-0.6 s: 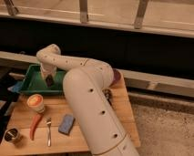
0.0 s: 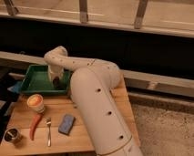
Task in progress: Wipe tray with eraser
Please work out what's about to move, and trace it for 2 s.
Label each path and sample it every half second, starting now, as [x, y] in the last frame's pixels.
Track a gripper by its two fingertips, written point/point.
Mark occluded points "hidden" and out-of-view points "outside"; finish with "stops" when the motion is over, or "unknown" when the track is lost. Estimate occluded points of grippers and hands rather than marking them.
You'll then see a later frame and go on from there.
black eraser: [56, 83] [53, 80] [50, 82] [54, 81] [53, 78]
robot's right gripper: [57, 78]/[58, 78] [55, 74]/[56, 73] [49, 76]/[50, 76] [56, 77]/[57, 77] [55, 71]/[56, 71]

